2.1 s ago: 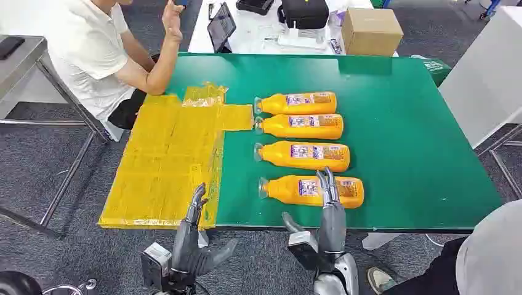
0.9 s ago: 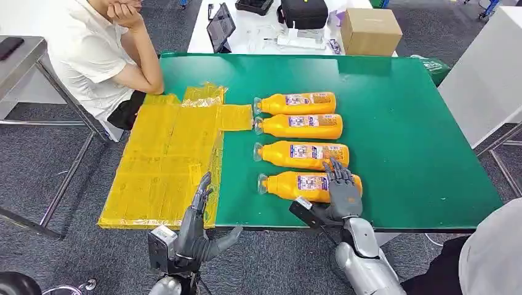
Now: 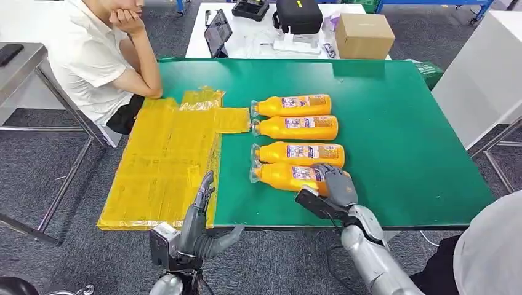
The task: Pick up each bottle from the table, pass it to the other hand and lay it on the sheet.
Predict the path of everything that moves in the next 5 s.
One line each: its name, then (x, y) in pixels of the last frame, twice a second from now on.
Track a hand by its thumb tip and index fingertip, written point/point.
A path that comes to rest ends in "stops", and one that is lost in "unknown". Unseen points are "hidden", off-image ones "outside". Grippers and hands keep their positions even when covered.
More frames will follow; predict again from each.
orange detergent bottle: (303, 178) (282, 180) (258, 184) (222, 194) (199, 203) (192, 195) (185, 188) (181, 178) (191, 177) (194, 173) (198, 175)
left robot hand: (243, 227)/(212, 171) (238, 223)/(212, 179) (236, 220)/(213, 185) (241, 216)/(219, 182) (232, 213)/(209, 173) (221, 204)/(196, 172) (210, 195)/(182, 172) (200, 187)/(173, 170) (201, 184)/(193, 158) (207, 178)/(200, 154) (215, 180)/(205, 152)
right robot hand: (307, 191)/(314, 166) (288, 201)/(295, 171) (268, 211)/(273, 176) (246, 219)/(239, 183) (231, 225)/(223, 188) (223, 233)/(229, 184) (216, 241)/(235, 180) (243, 229)/(261, 164) (259, 216)/(275, 155) (257, 215)/(269, 158) (265, 215)/(278, 161)
seated person's right hand: (117, 20)/(110, 14) (116, 17)/(109, 11) (115, 15)/(108, 9) (114, 15)/(107, 8) (113, 15)/(106, 9) (113, 15)/(106, 9) (113, 15)/(106, 9) (114, 15)/(107, 9) (115, 16)/(108, 9) (118, 18)/(112, 12) (147, 42)/(141, 38)
human hand with red bracelet: outside outside outside outside outside outside (517, 99)/(498, 121) (470, 86)/(454, 104) (449, 89)/(434, 104) (461, 91)/(447, 108) outside

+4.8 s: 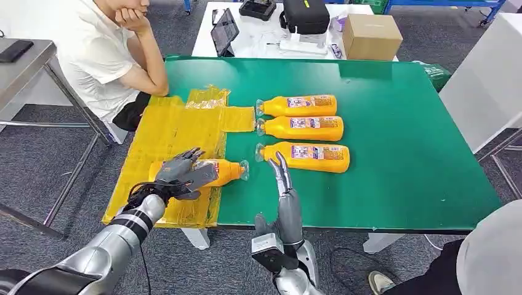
orange detergent bottle: (197, 173) (201, 178) (205, 183) (207, 185) (201, 181) (195, 131) (196, 92) (197, 91) (196, 89) stops
orange detergent bottle: (305, 156) (310, 164) (314, 172) (318, 181) (317, 180) (314, 175) (314, 174) (315, 173) (295, 171) (261, 179) (233, 188)
left robot hand: (211, 176)/(204, 152) (221, 186)/(207, 153) (230, 197)/(211, 153) (238, 204)/(214, 154) (245, 206)/(220, 154) (251, 209)/(228, 156) (257, 212)/(237, 159) (259, 213)/(237, 158) (242, 208)/(216, 172) (251, 215)/(223, 177) (248, 215)/(226, 170)
right robot hand: (259, 215)/(270, 160) (274, 214)/(290, 164) (288, 212)/(309, 168) (303, 208)/(327, 168) (310, 198)/(331, 158) (307, 188)/(325, 153) (306, 186)/(318, 159) (312, 185)/(320, 160) (301, 194)/(306, 163) (267, 205)/(272, 169) (241, 213)/(243, 174)
seated person's right hand: (122, 19)/(117, 12) (184, 77)/(177, 77) (245, 136)/(236, 143) (282, 174)/(273, 185) (252, 177)/(247, 190) (228, 128)/(222, 140) (228, 102)/(222, 113) stops

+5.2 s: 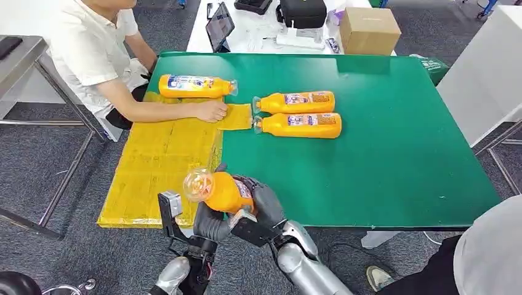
orange detergent bottle: (223, 192) (212, 192) (200, 186) (179, 174) (180, 174) (184, 179) (189, 172) (197, 177) (201, 183) stops
orange detergent bottle: (299, 125) (299, 125) (299, 125) (299, 125) (299, 125) (299, 125) (300, 127) (303, 127) (305, 128) (314, 152) (320, 180)
left robot hand: (241, 213)/(224, 165) (240, 201)/(221, 166) (225, 193)/(200, 167) (201, 176)/(167, 167) (200, 179)/(188, 156) (206, 184)/(201, 161) (215, 176)/(202, 151) (229, 189)/(219, 158) (240, 205)/(228, 161) (244, 213)/(219, 161) (247, 229)/(221, 172)
right robot hand: (235, 215)/(233, 176) (228, 217)/(224, 176) (223, 226)/(221, 171) (221, 234)/(242, 165) (249, 220)/(268, 148) (254, 215)/(272, 147) (256, 212)/(271, 150) (254, 217)/(269, 156) (257, 220)/(273, 164) (285, 214)/(302, 169) (313, 208)/(326, 167)
seated person's right hand: (227, 105)/(223, 115) (227, 105)/(223, 115) (227, 105)/(223, 115) (227, 105)/(224, 115) (227, 105)/(224, 115) (228, 105)/(224, 115) (228, 108)/(226, 117) (231, 107)/(227, 116) (249, 114)/(245, 125) (281, 148)/(275, 159) (281, 162)/(276, 178)
human hand with red bracelet: outside outside outside (501, 66)/(484, 78) (459, 72)/(443, 85) (436, 98)/(420, 112) (457, 102)/(442, 117) (514, 75)/(498, 89) outside outside outside

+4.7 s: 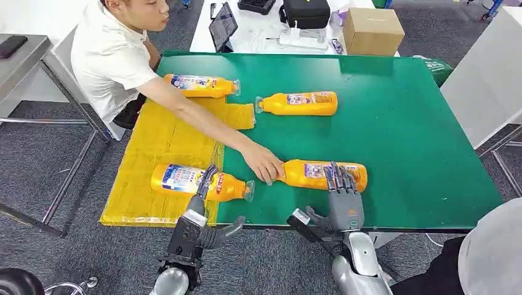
orange detergent bottle: (201, 183) (201, 183) (195, 158) (188, 133) (183, 112) stops
orange detergent bottle: (320, 175) (320, 183) (319, 179) (317, 175) (312, 172) (288, 175) (265, 177) (234, 194) (216, 199) (207, 194) (176, 177)
left robot hand: (243, 218)/(214, 166) (250, 236)/(225, 175) (253, 235)/(229, 177) (257, 234)/(233, 179) (258, 232)/(236, 180) (254, 227)/(230, 180) (250, 222)/(225, 179) (246, 215)/(219, 174) (241, 209)/(215, 173) (229, 200)/(201, 173) (196, 182)/(160, 163)
right robot hand: (308, 209)/(325, 168) (316, 208)/(326, 167) (317, 200)/(328, 164) (318, 193)/(329, 161) (314, 188)/(326, 160) (293, 196)/(302, 165) (273, 203)/(278, 170) (248, 219)/(247, 185) (234, 227)/(227, 186) (229, 233)/(226, 184) (230, 233)/(239, 175)
seated person's right hand: (284, 168)/(277, 178) (280, 158)/(276, 178) (246, 115)/(244, 126) (212, 71)/(212, 74) (181, 38)/(183, 33) (166, 43)/(165, 38) (150, 48)/(148, 44) (134, 23)/(133, 17) (127, 13)/(129, 5) (126, 15)/(128, 9) (126, 16)/(127, 11)
human hand with red bracelet: outside outside outside outside outside outside outside outside outside (509, 96)/(494, 117) (495, 74)/(477, 86)

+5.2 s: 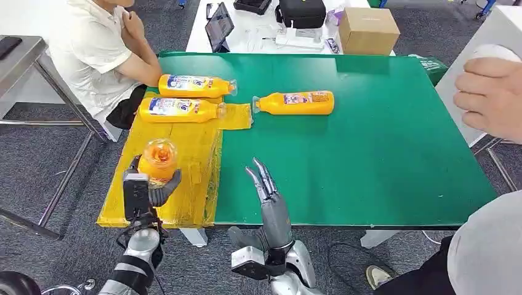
orange detergent bottle: (159, 166) (170, 169) (181, 171) (181, 172) (180, 173) (180, 173) (180, 173) (180, 173) (180, 173) (180, 173) (180, 168)
orange detergent bottle: (294, 103) (295, 104) (295, 104) (295, 104) (296, 103) (296, 103) (307, 125) (310, 163) (310, 168) (309, 172) (309, 176)
left robot hand: (179, 172)/(139, 156) (190, 174)/(166, 154) (201, 175)/(193, 152) (209, 173)/(202, 150) (222, 174)/(206, 144) (228, 183)/(199, 134) (225, 192)/(183, 152) (243, 209)/(210, 158) (244, 209)/(211, 157) (245, 209)/(213, 155) (246, 210)/(215, 155)
right robot hand: (231, 230)/(246, 169) (239, 224)/(249, 165) (247, 218)/(252, 161) (248, 216)/(252, 161) (249, 218)/(254, 165) (239, 227)/(257, 178) (288, 211)/(303, 167) (297, 204)/(308, 161) (296, 201)/(308, 158) (295, 198)/(308, 155) (296, 196)/(310, 153)
seated person's right hand: (126, 16)/(127, 11) (127, 20)/(128, 14) (129, 24)/(129, 18) (131, 24)/(131, 18) (142, 33)/(142, 27) (214, 29)/(220, 23) (283, 122)/(275, 130) (285, 161)/(274, 169) (280, 157)/(273, 170) (274, 152)/(271, 171) (261, 148)/(260, 169)
human hand with red bracelet: (486, 59)/(465, 66) (462, 66)/(443, 77) (437, 73)/(422, 89) (469, 61)/(454, 76) outside outside outside outside outside outside outside

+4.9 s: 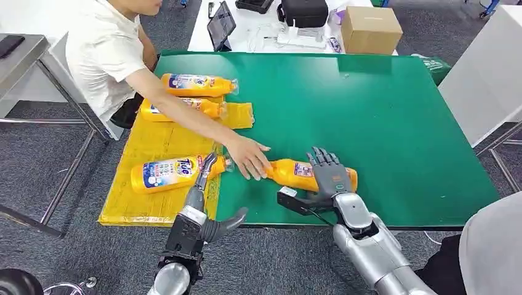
orange detergent bottle: (180, 173) (178, 149) (177, 138) (176, 131) (177, 128) stops
orange detergent bottle: (309, 176) (307, 177) (305, 175) (303, 172) (290, 170) (275, 168) (254, 173) (225, 186) (201, 196) (190, 194) (169, 178)
left robot hand: (245, 209)/(214, 154) (248, 212)/(219, 157) (253, 213)/(224, 158) (258, 214)/(230, 159) (254, 216)/(228, 165) (249, 219)/(222, 172) (244, 217)/(218, 174) (239, 211)/(215, 168) (232, 204)/(214, 167) (212, 202)/(192, 173) (197, 184)/(145, 176)
right robot hand: (294, 196)/(308, 153) (304, 194)/(319, 155) (311, 191)/(324, 157) (317, 189)/(327, 161) (305, 192)/(315, 161) (289, 197)/(300, 161) (272, 205)/(279, 165) (252, 218)/(250, 175) (234, 229)/(227, 181) (232, 235)/(240, 177) (272, 211)/(290, 152)
seated person's right hand: (270, 148)/(270, 172) (224, 144)/(219, 157) (191, 106)/(186, 111) (161, 59)/(157, 57) (156, 50)/(153, 46) stops

